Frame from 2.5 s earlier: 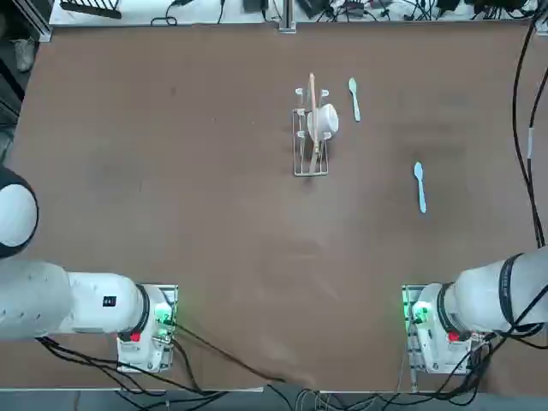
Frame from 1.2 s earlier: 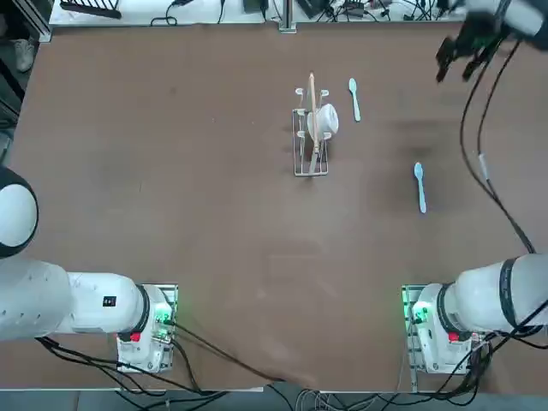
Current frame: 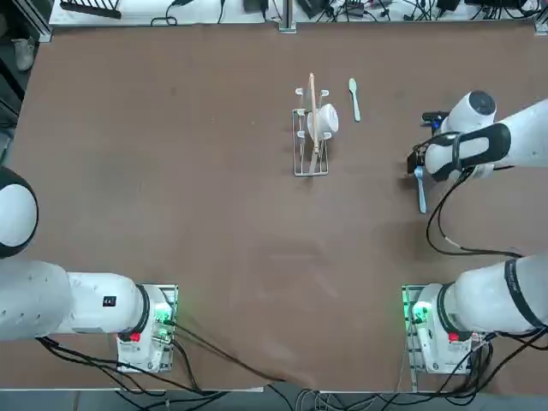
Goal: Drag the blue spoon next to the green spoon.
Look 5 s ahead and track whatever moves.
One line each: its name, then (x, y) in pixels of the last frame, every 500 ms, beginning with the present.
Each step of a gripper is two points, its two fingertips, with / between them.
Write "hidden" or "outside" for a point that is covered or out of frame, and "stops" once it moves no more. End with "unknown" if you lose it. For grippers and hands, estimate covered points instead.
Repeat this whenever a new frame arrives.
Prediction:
blue spoon: (420, 187) (420, 187) (420, 187) (420, 187) (420, 187) (420, 187) (420, 187) (420, 185) (421, 164) (418, 128) (413, 89)
right gripper: (409, 174)/(429, 174) (408, 184)/(427, 184) (408, 189)/(427, 188) (410, 189)/(425, 188) (412, 188)/(423, 188) (414, 189)/(423, 188) (415, 189)/(422, 188) (415, 186)/(422, 186) (417, 167)/(424, 166) (414, 131)/(421, 131) (409, 92)/(416, 92)

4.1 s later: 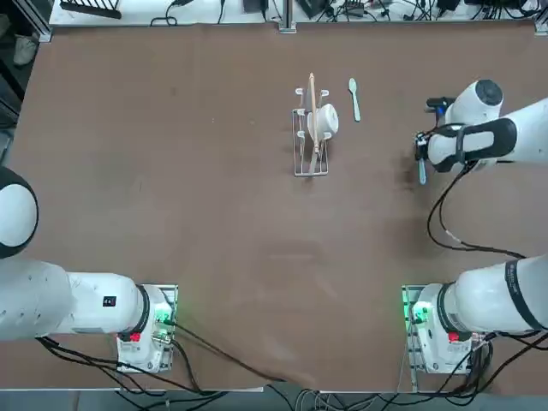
blue spoon: (421, 158) (416, 118) (409, 85) (392, 74) (377, 85) (372, 96) stops
right gripper: (418, 160)/(425, 159) (413, 121)/(420, 121) (405, 88)/(412, 88) (390, 77)/(396, 77) (375, 87)/(381, 87) (370, 93)/(377, 93) (373, 72)/(386, 73) (377, 52)/(394, 52) (379, 36)/(401, 37) outside outside

